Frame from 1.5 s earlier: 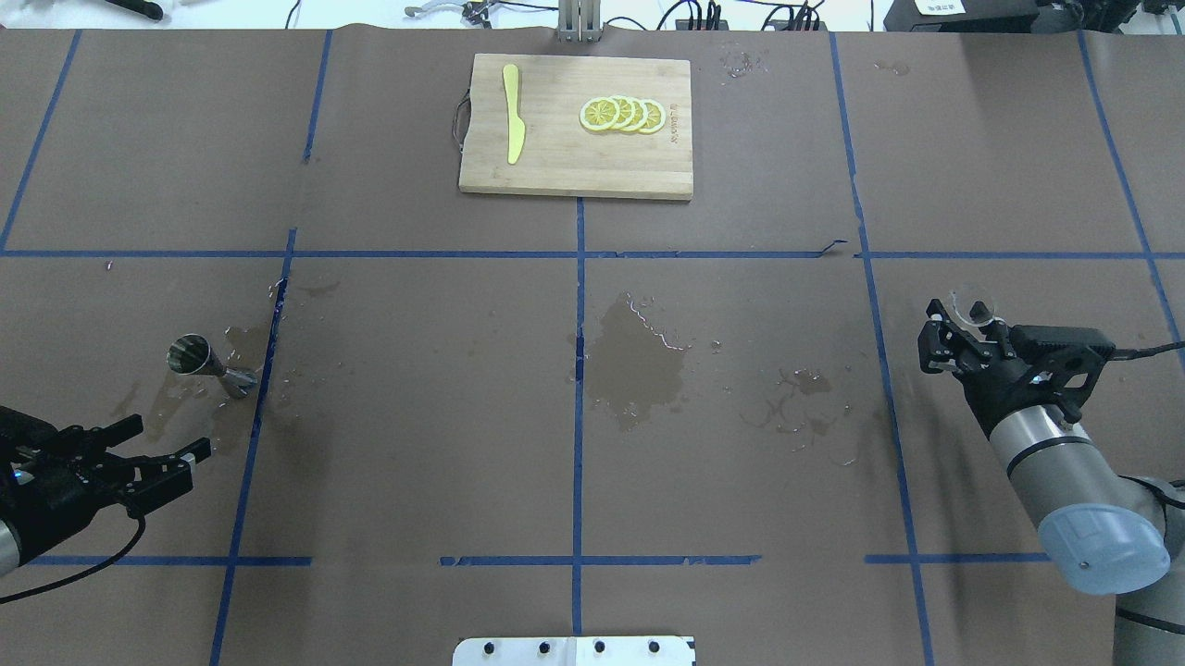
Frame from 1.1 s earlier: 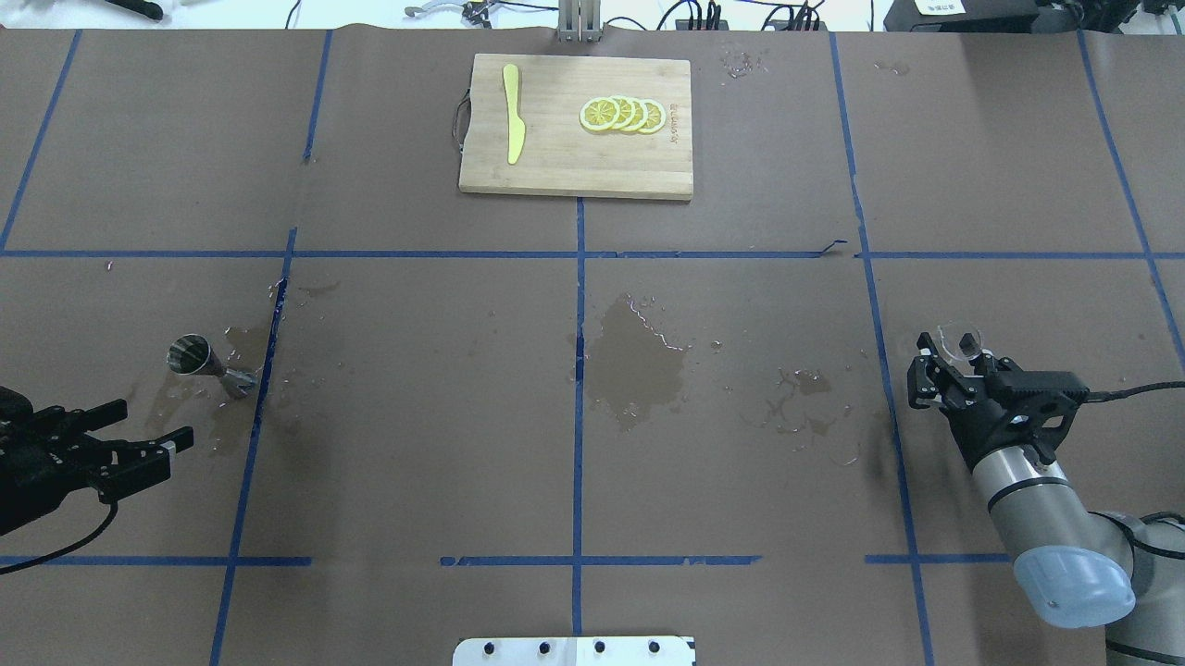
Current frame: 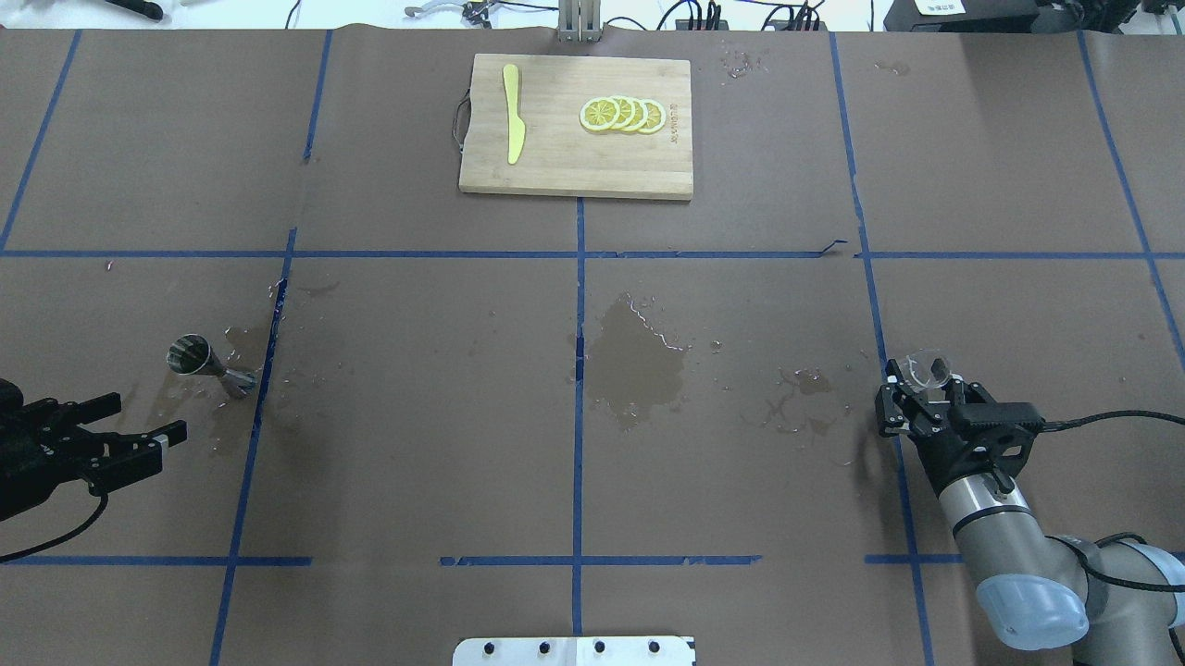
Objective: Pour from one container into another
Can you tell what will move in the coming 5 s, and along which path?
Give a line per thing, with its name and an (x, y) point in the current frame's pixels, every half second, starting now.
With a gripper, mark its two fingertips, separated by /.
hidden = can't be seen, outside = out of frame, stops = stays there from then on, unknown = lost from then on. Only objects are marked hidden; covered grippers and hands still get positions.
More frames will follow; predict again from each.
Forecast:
robot's left gripper: (124, 401)/(185, 427) (124, 403)/(185, 429) (128, 406)/(188, 433) (130, 411)/(186, 439) (98, 389)/(150, 419) (103, 383)/(154, 413) (67, 320)/(121, 357) outside/(52, 281) outside outside outside
robot's right gripper: (891, 362)/(932, 361) (877, 366)/(946, 364) (896, 369)/(967, 365) (919, 395)/(990, 387) (937, 407)/(1013, 394) (1006, 378)/(1087, 357) (1091, 338)/(1172, 309) (1183, 281)/outside outside outside outside

